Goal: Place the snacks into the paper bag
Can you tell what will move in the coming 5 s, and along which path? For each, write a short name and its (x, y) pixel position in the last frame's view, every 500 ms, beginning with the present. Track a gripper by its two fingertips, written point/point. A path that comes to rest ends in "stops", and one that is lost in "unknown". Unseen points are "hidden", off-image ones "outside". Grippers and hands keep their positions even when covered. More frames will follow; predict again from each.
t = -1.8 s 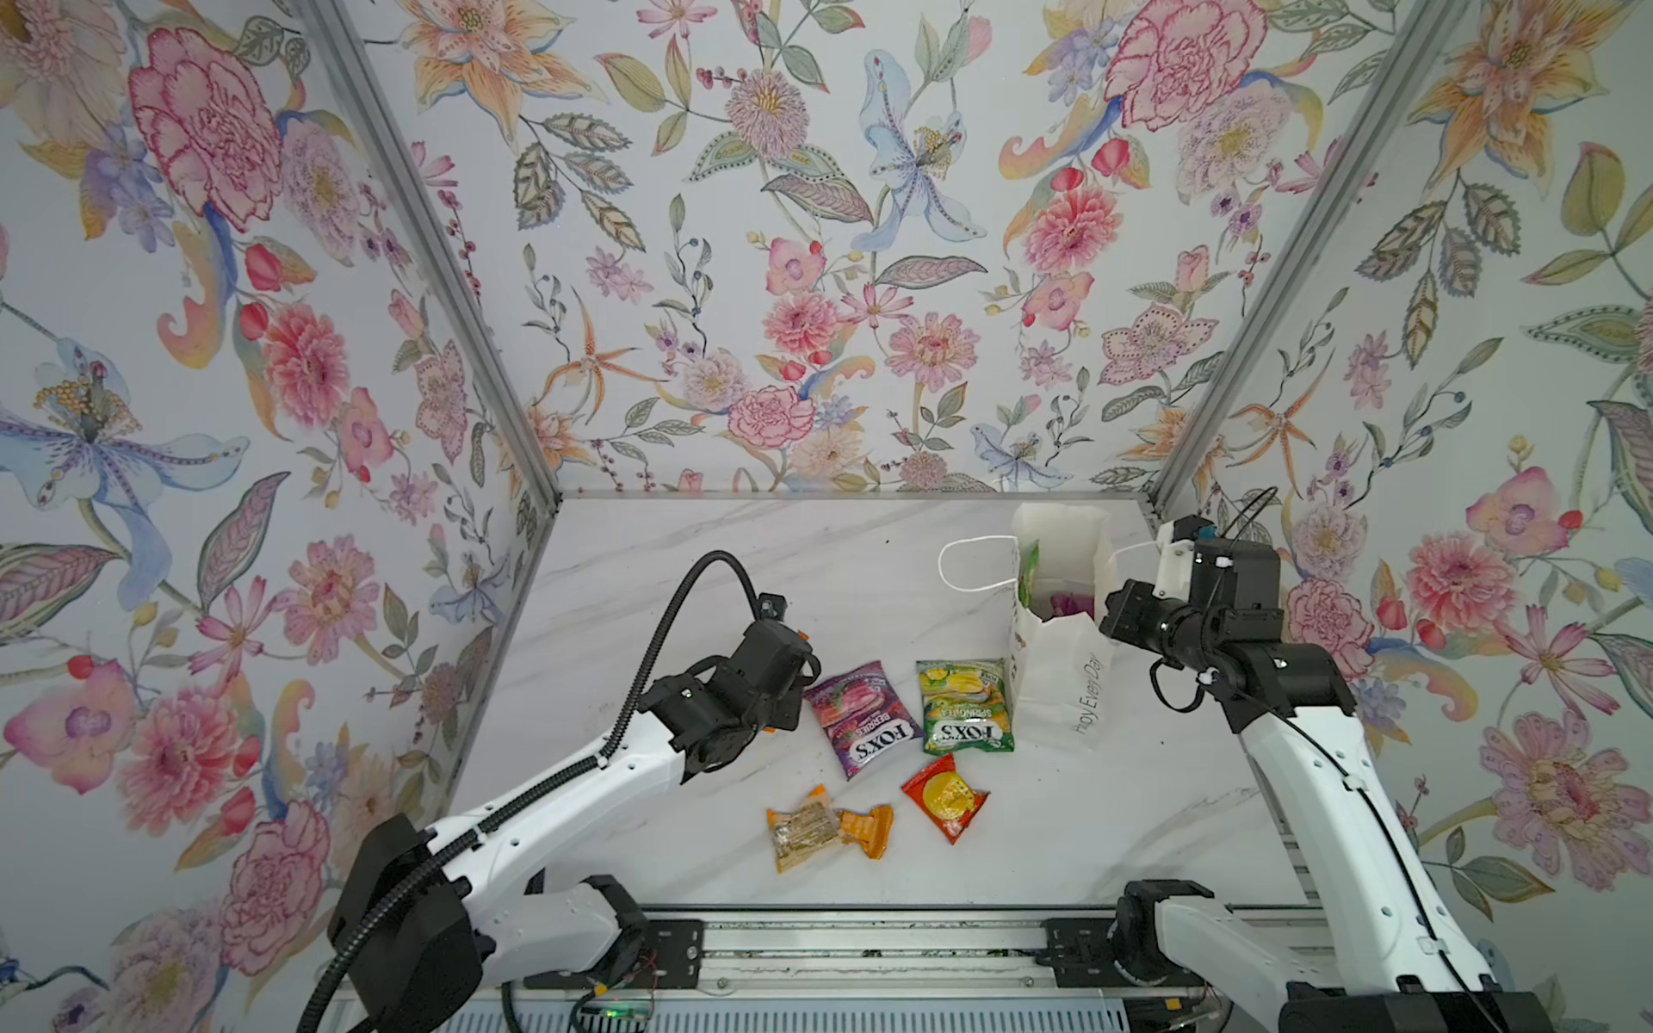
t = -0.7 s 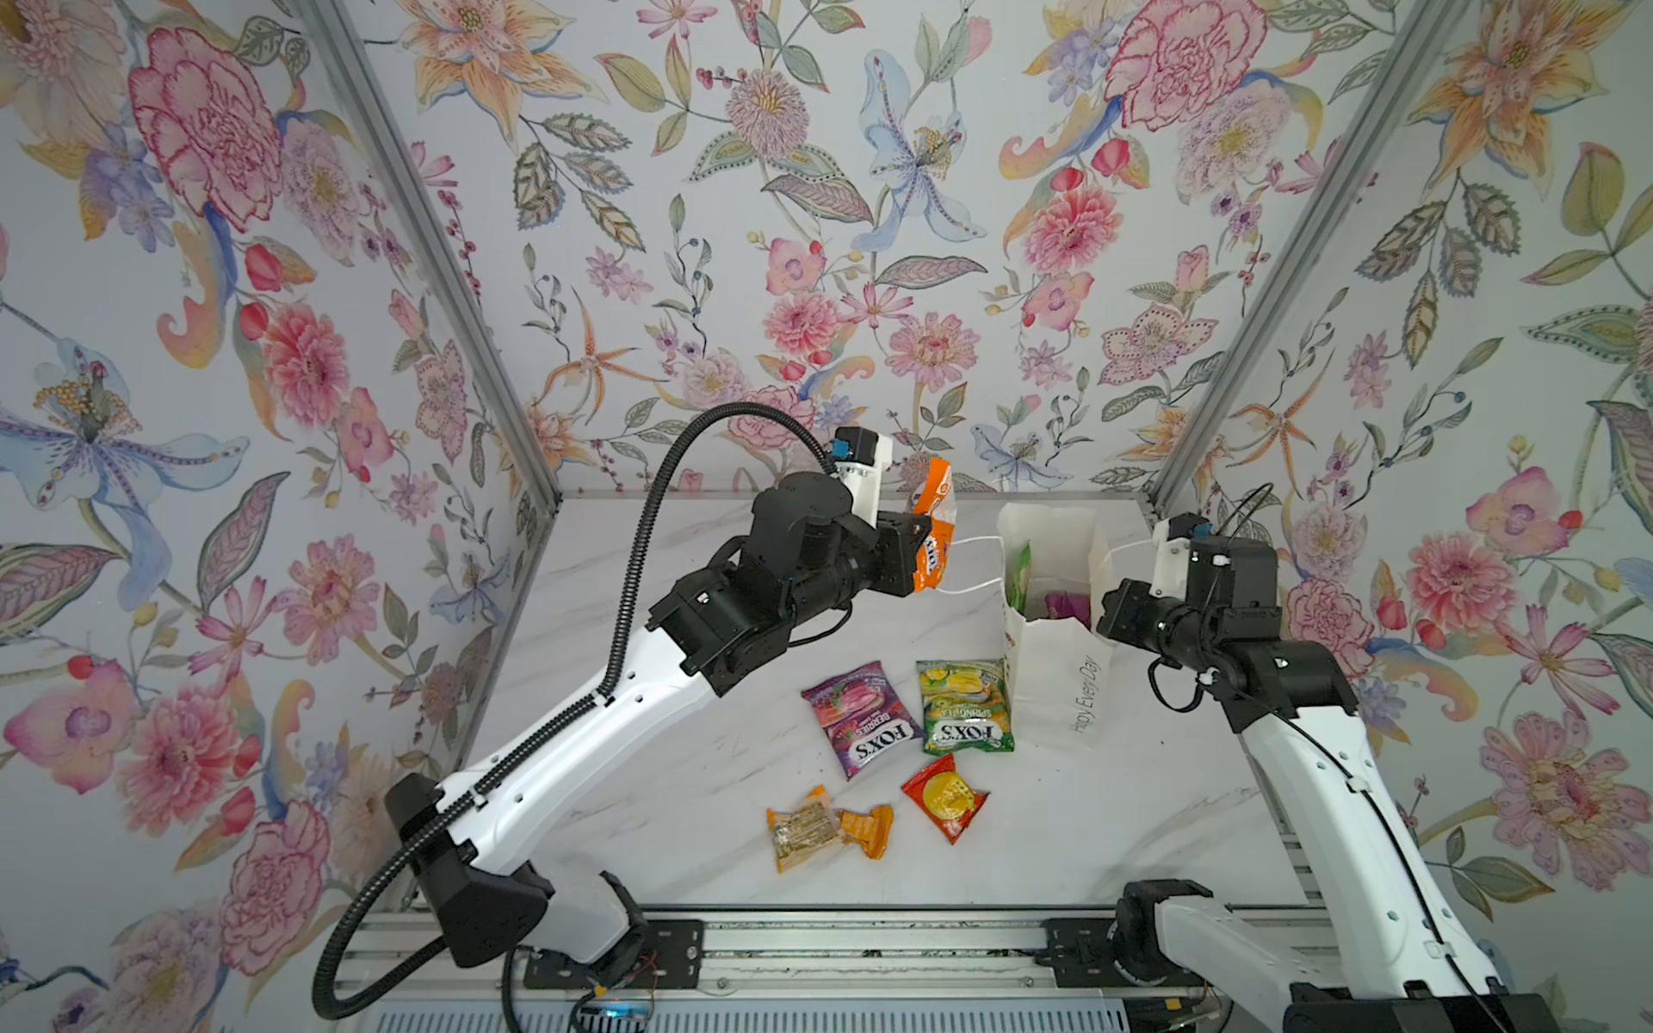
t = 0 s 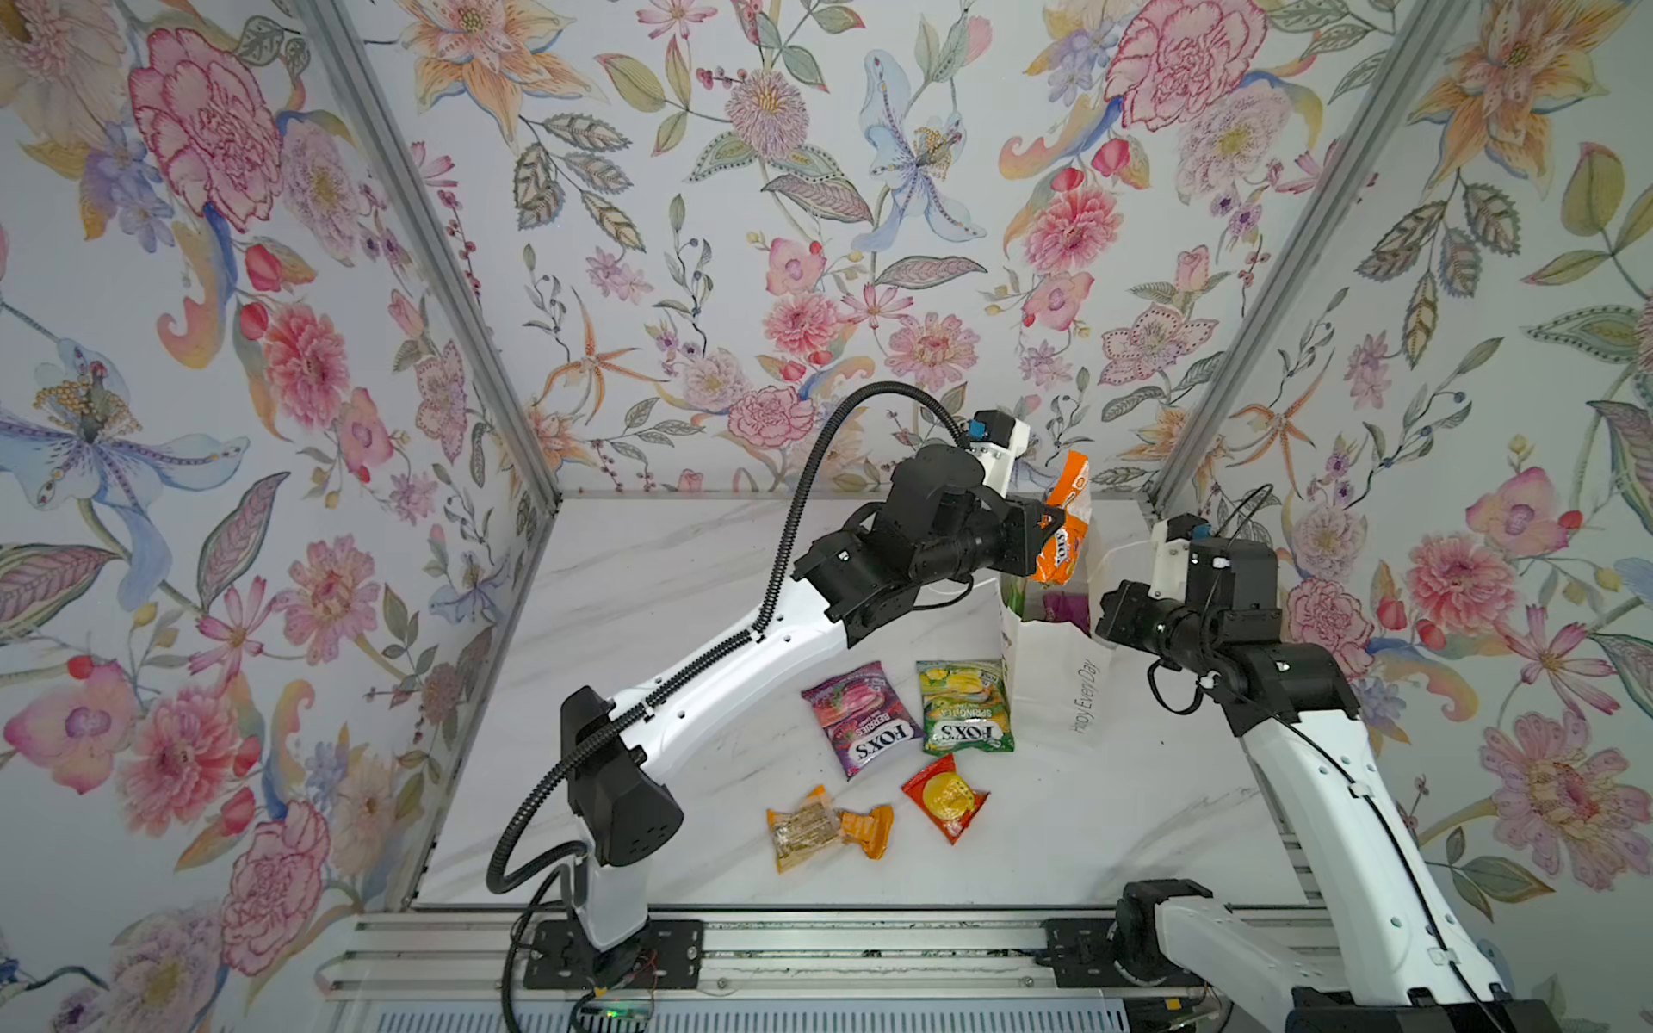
orange candy packet: (1062, 522) (1078, 543) (1085, 552) (1062, 582) (1036, 600) stops
robot's left gripper: (1059, 516)/(1064, 517) (1076, 539)/(1081, 539) (1081, 553)/(1085, 553) (1070, 562)/(1076, 562) (1044, 562)/(1070, 562) (972, 512)/(1032, 524) (901, 570)/(966, 606) (855, 669)/(915, 711) (852, 726)/(887, 760) (850, 741)/(868, 762) (861, 747)/(861, 748)

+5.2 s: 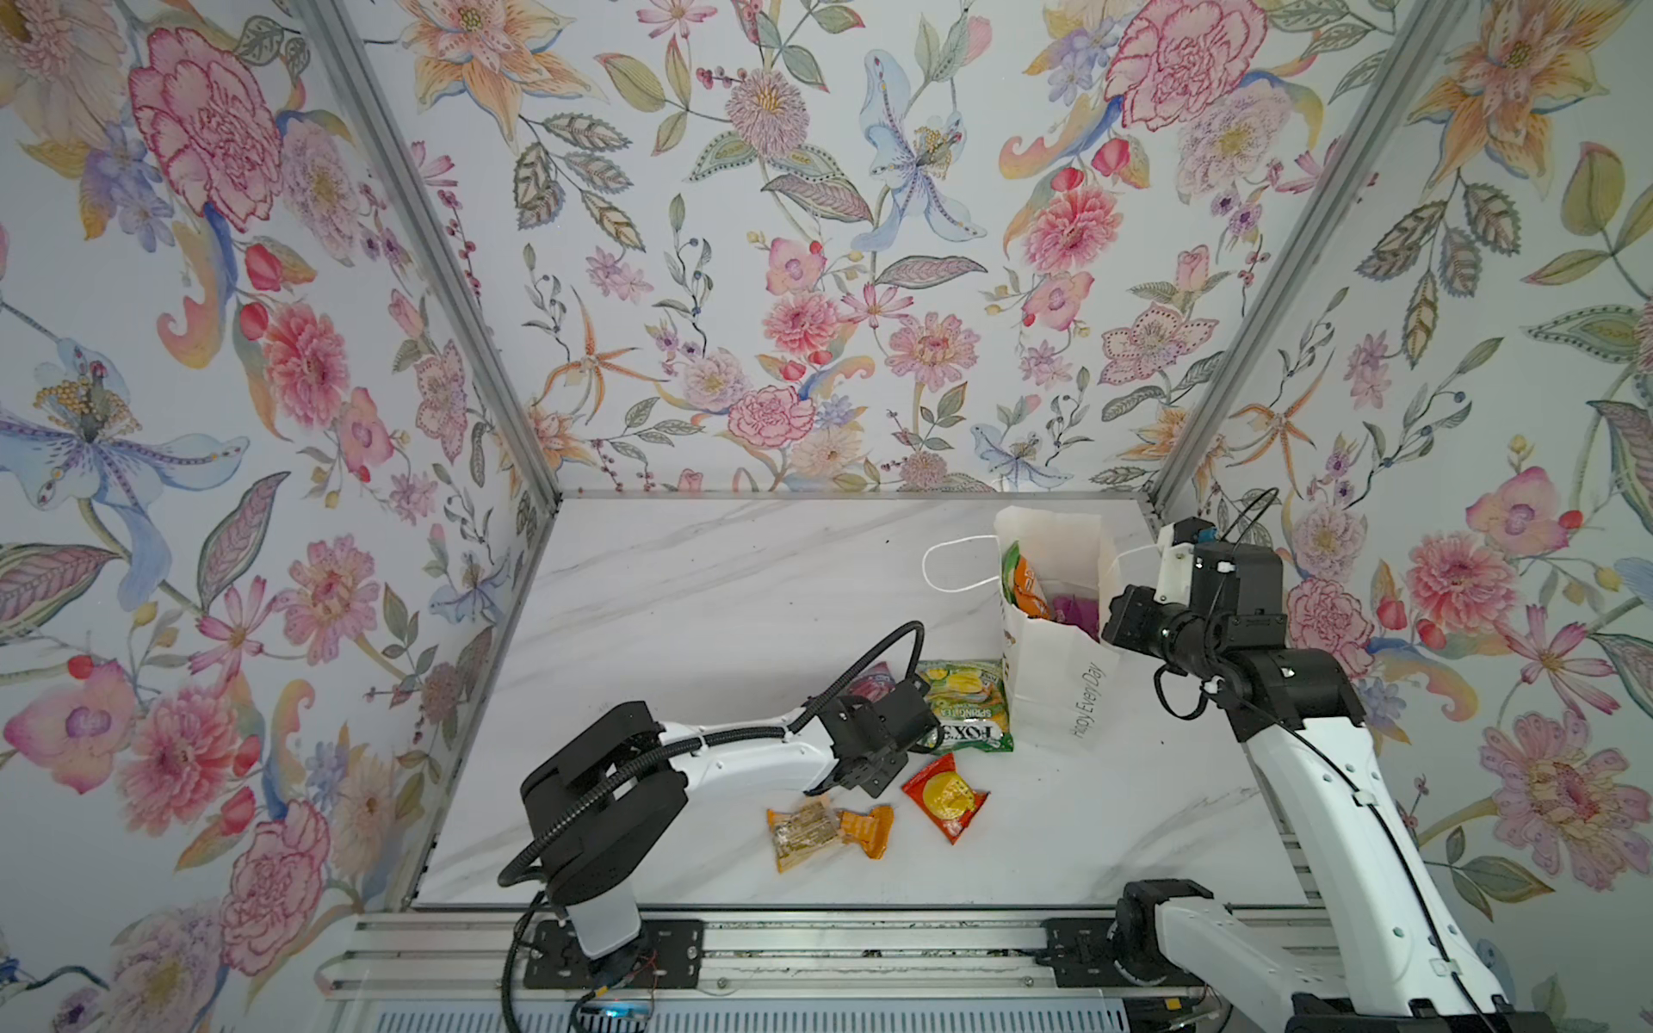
purple candy packet: (865, 705) (907, 690) (997, 604) (1056, 572) (1084, 544) (1085, 526) (1082, 555) (1074, 581) stops
robot's left gripper: (869, 746)/(869, 747) (906, 720)/(907, 721) (986, 646)/(987, 646) (1054, 600)/(1054, 601) (1090, 574)/(1091, 575) (1091, 543)/(1092, 543) (1087, 573)/(1087, 573) (1055, 574)/(1074, 577) (1001, 560)/(1044, 572) (884, 610)/(937, 641) (902, 685)/(936, 730)

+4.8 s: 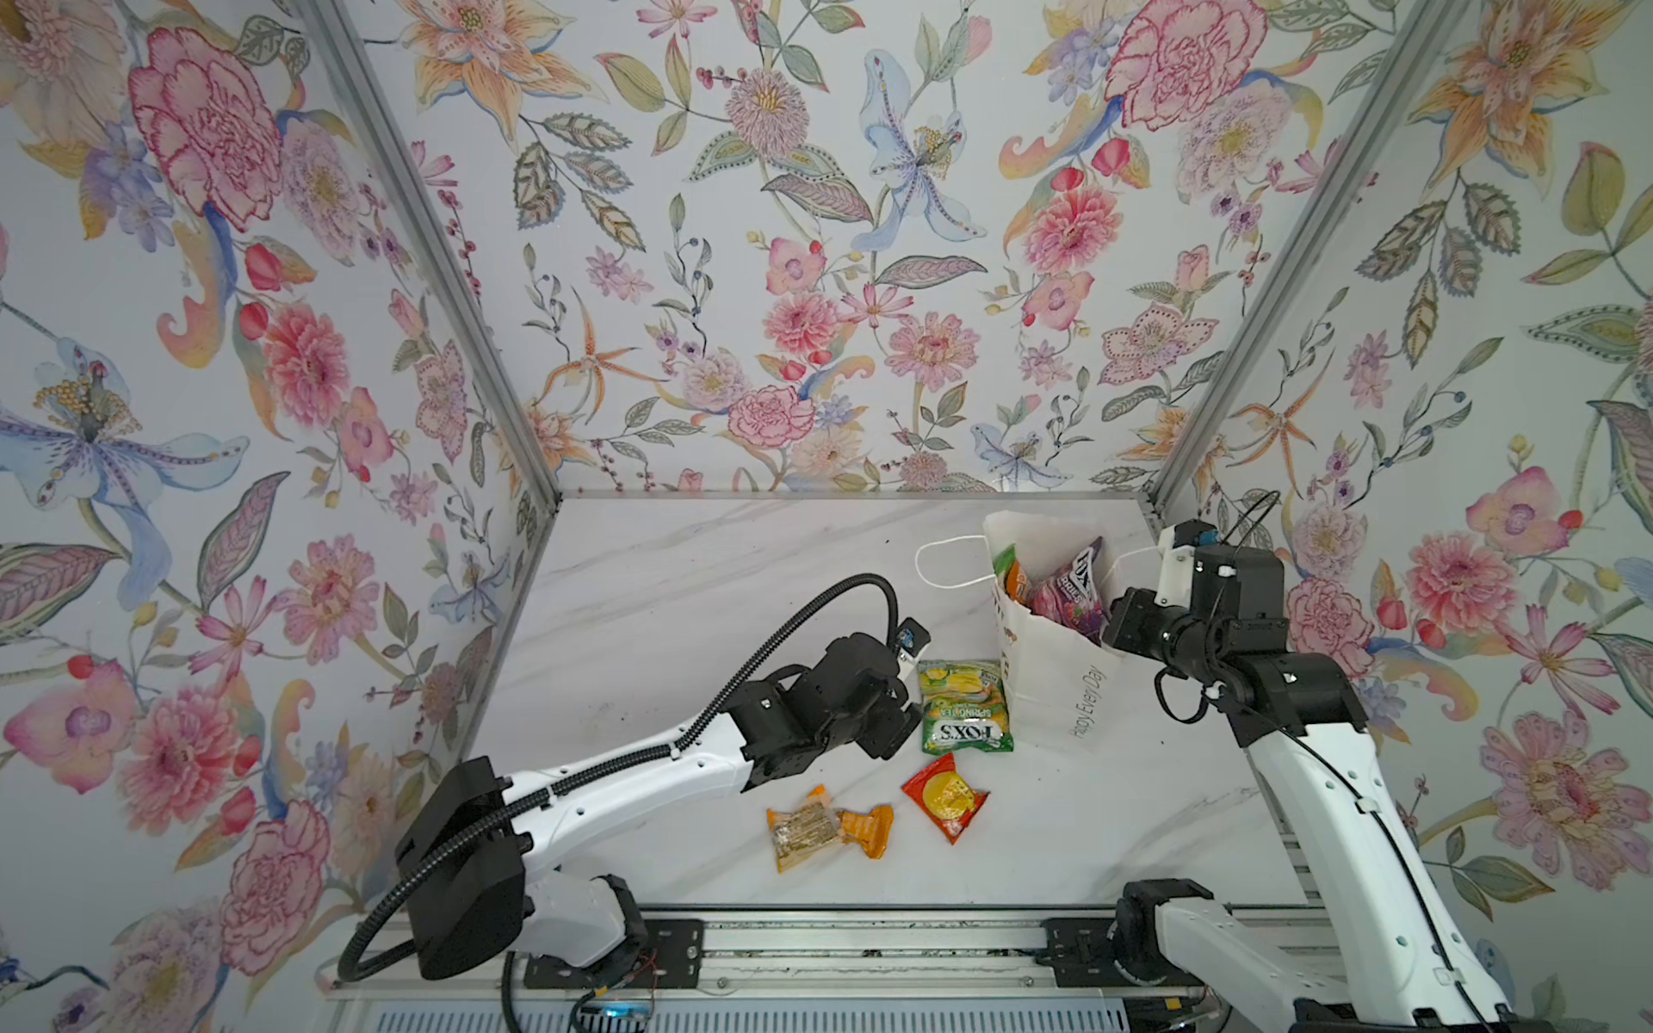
green candy packet: (963, 705) (964, 705) (965, 705) (965, 703) (961, 692) (954, 684) (977, 645) (1012, 585) (1068, 551) (1130, 522) (1120, 526)
robot's left gripper: (879, 673)/(919, 711) (920, 701)/(947, 748) (944, 713)/(965, 756) (954, 716)/(972, 756) (955, 720)/(958, 726) (944, 696)/(944, 696) (968, 670)/(968, 670) (1024, 596)/(1024, 597) (1084, 561)/(1085, 561) (1149, 527)/(1150, 527) (1135, 520)/(1136, 521)

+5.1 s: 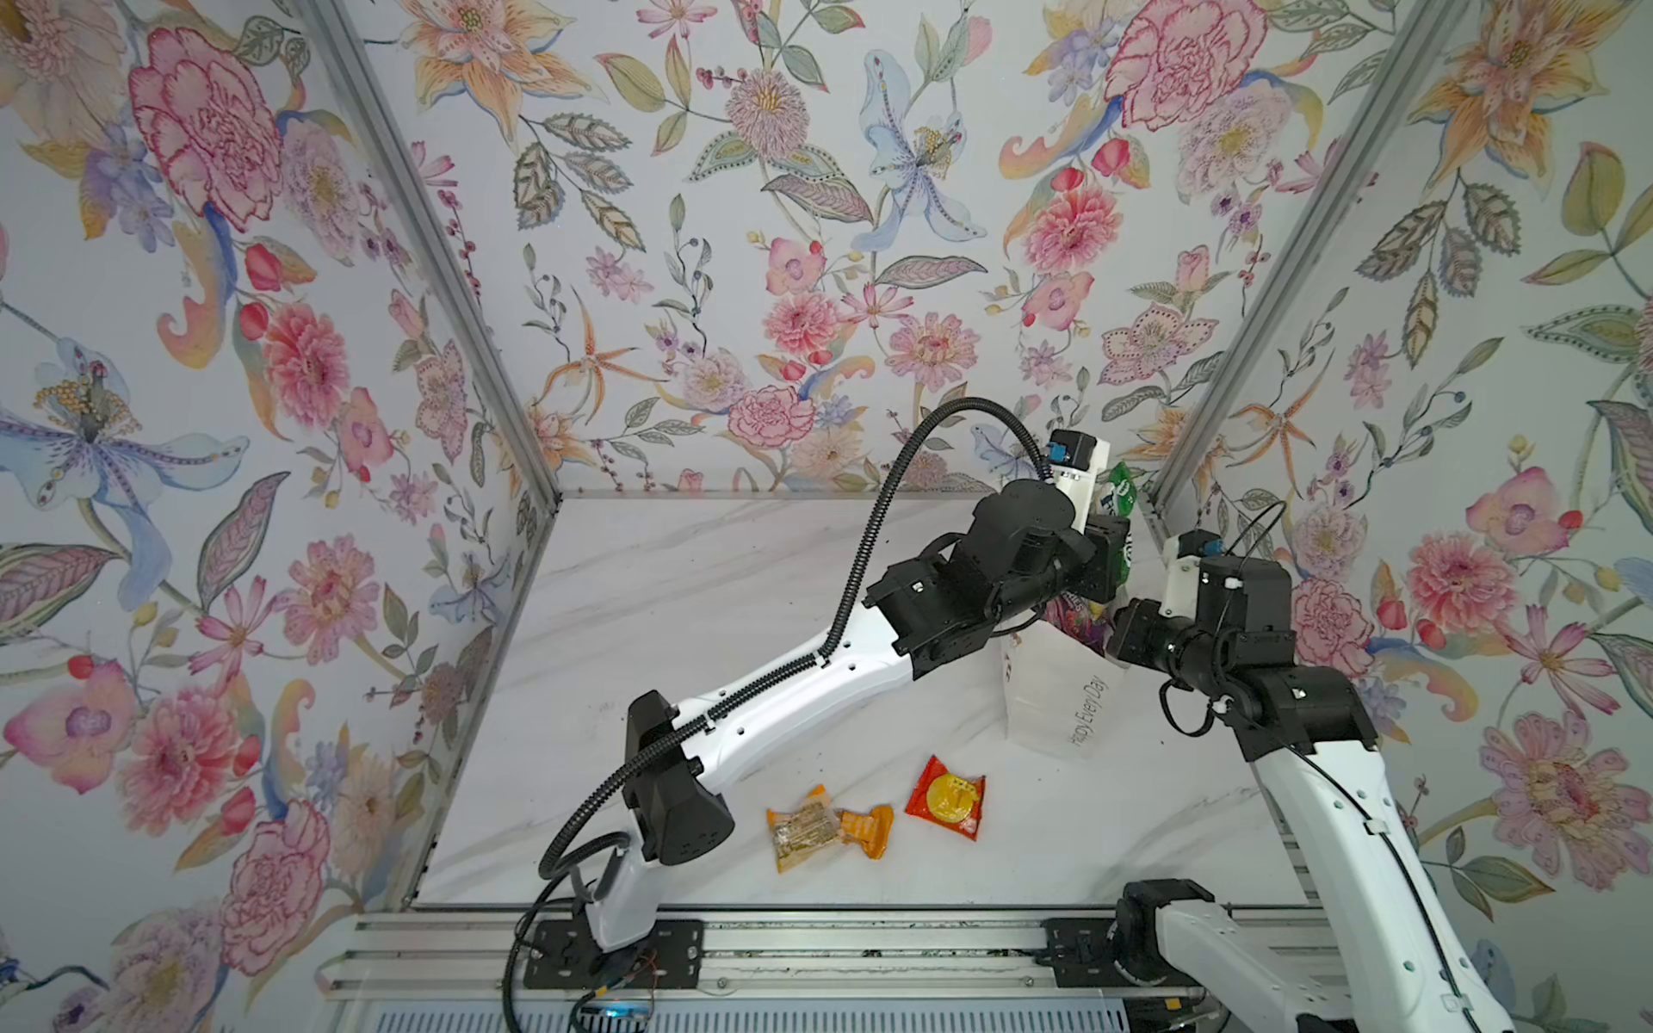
green candy packet: (1111, 532) (1098, 542) (1080, 569) (1060, 580) (1046, 578) stops
robot's left gripper: (1125, 523)/(1126, 523) (1116, 528)/(1117, 528) (1103, 555)/(1104, 555) (1092, 571)/(1093, 571) (1042, 542)/(1085, 547) (989, 540)/(1044, 576) (897, 636)/(954, 676) (778, 764)/(835, 780) (748, 825)/(800, 825) (776, 834)/(802, 833) (779, 828)/(784, 828)

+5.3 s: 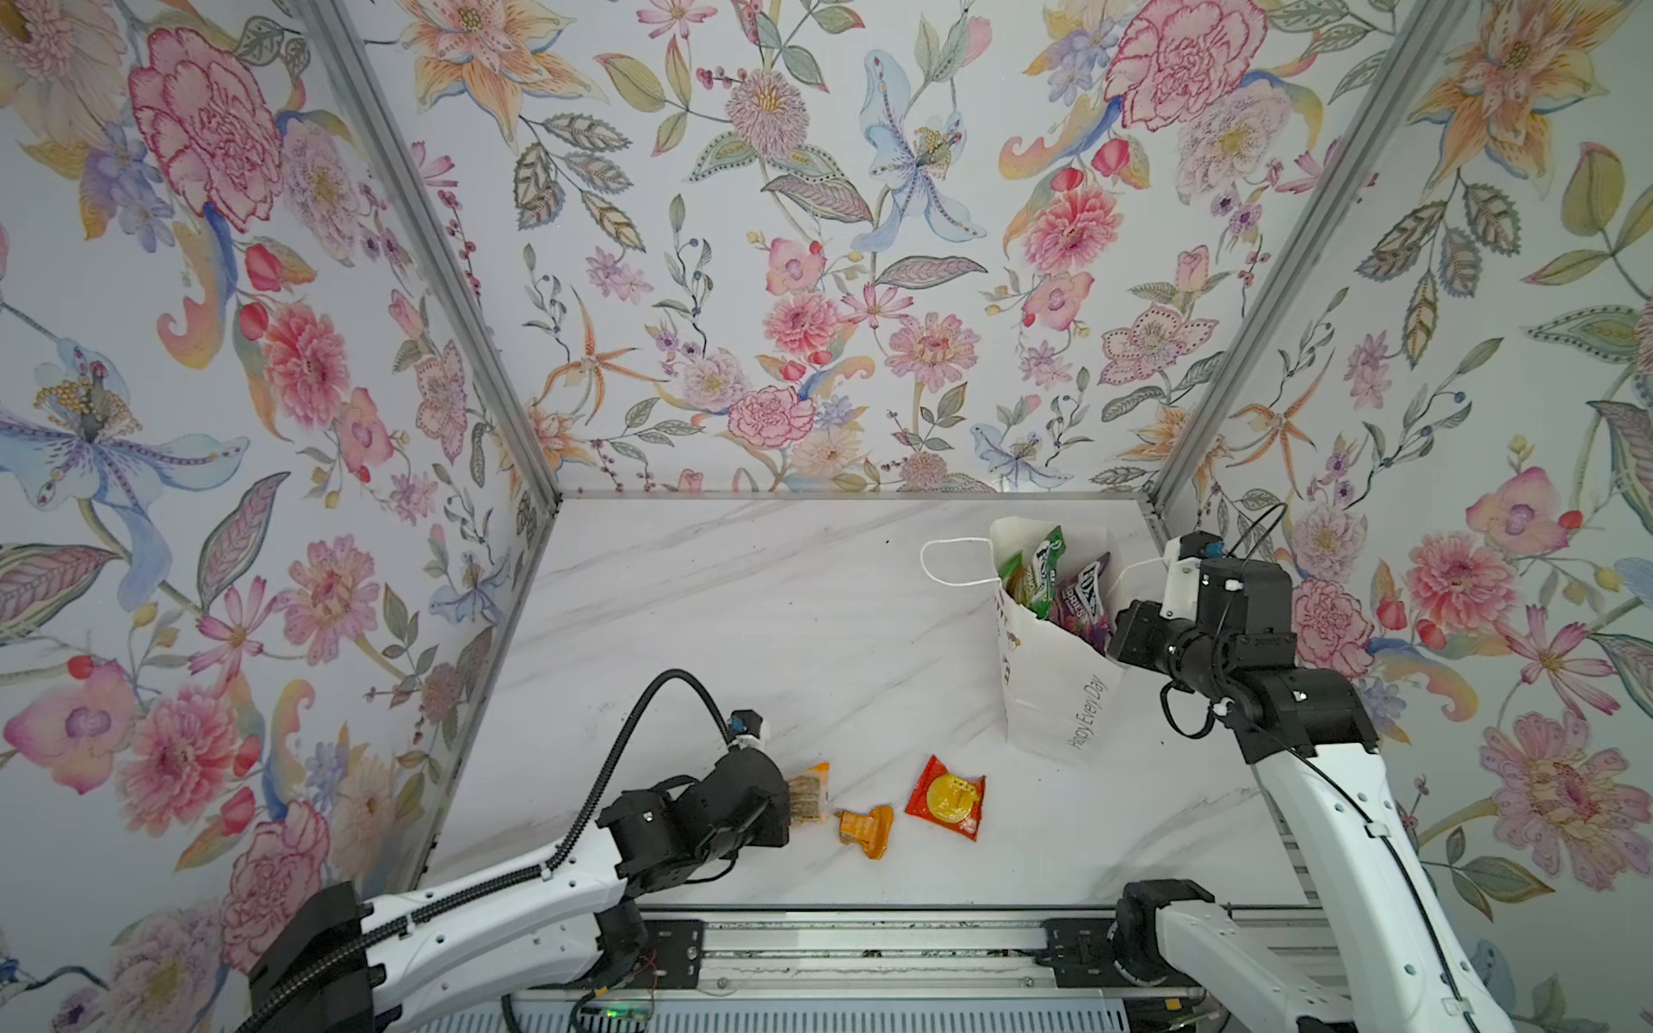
green candy packet: (1043, 576) (1043, 576) (1043, 576) (1043, 576) (1040, 578) hidden hidden (1029, 577) (1028, 576) (1025, 576) (1006, 570)
clear snack packet with orange ends: (796, 798) (816, 702) (900, 618) (998, 533) (1108, 532) (1111, 566) (1084, 597) (1066, 616) (1064, 617) (1062, 617) (1042, 610)
robot's left gripper: (784, 799)/(787, 799) (806, 706)/(809, 707) (861, 598)/(865, 599) (965, 525)/(969, 526) (1095, 515)/(1099, 516) (1084, 553)/(1087, 554) (1046, 556)/(1086, 570) (983, 513)/(1030, 526) (966, 525)/(1008, 535) (989, 556)/(998, 558) (973, 555)/(974, 555)

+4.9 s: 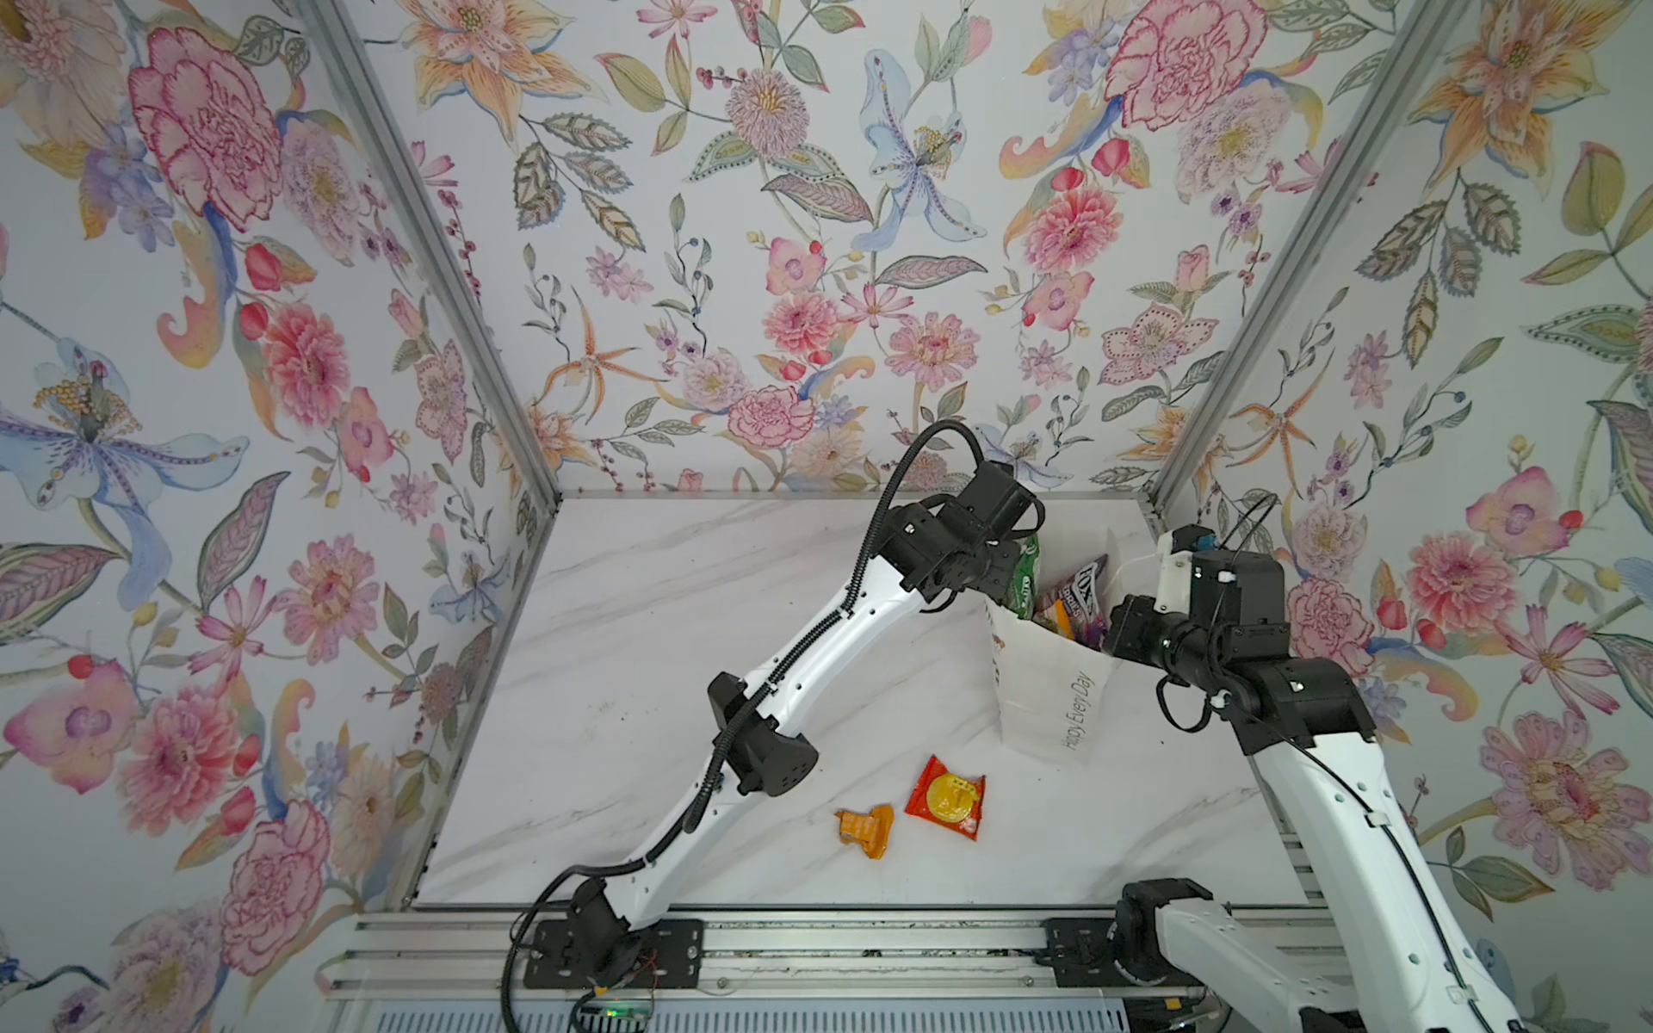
purple candy packet: (1080, 599) (992, 558) (963, 597) (967, 585) (970, 586) (973, 587) stops
green candy packet: (1020, 576) (948, 545) (935, 589) (922, 587) (923, 589) (927, 589) stops
clear snack packet with orange ends: (1059, 617) (974, 581) (953, 617) (952, 613) (955, 615) (960, 615) stops
white paper bag: (1054, 638) (953, 589) (925, 628) (943, 620) stops
robot's left gripper: (982, 557)/(983, 557) (925, 499)/(926, 499) (926, 550)/(926, 550) (887, 502)/(939, 516) (776, 461)/(855, 489) (761, 616)/(834, 643) (823, 756)/(878, 779) (870, 768)/(915, 789) (902, 776)/(942, 799) (918, 784)/(930, 791) (893, 774)/(899, 777)
robot's right gripper: (1114, 612)/(1116, 613) (1021, 554)/(1024, 554) (990, 589)/(992, 589) (1005, 572)/(1007, 572) (1015, 577)/(1017, 577) (1016, 579)/(1018, 580) stops

